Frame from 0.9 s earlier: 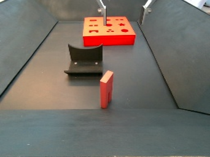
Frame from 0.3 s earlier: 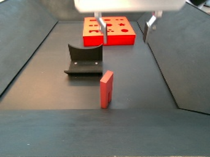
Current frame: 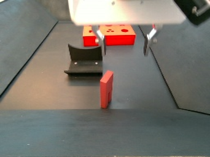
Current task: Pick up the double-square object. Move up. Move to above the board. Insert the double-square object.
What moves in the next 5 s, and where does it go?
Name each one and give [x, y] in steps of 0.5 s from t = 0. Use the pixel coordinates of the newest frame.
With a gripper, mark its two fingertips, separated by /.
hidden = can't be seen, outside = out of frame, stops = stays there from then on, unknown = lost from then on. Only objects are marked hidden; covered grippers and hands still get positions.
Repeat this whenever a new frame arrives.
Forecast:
red double-square peg: [107, 89] [107, 89] [107, 89] [109, 89] [111, 89] [111, 88] [100, 63] [93, 35] [102, 21] [110, 7] hidden
gripper: [107, 53]/[142, 54] [96, 70]/[129, 75] [94, 77]/[126, 85] [103, 79]/[117, 83] [104, 80]/[118, 83] [104, 76]/[119, 80] [95, 52]/[111, 56] [84, 21]/[101, 25] outside outside outside

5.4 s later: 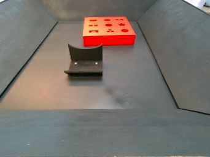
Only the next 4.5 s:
red double-square peg: hidden hidden [107, 1] [106, 3] [104, 7] [101, 8] [98, 10] [95, 12] [93, 14] [94, 15]
gripper: outside outside outside outside outside outside/[103, 1] [99, 1]/[99, 4] [93, 3]/[93, 6] [92, 5]/[92, 9] [95, 10]/[95, 14]

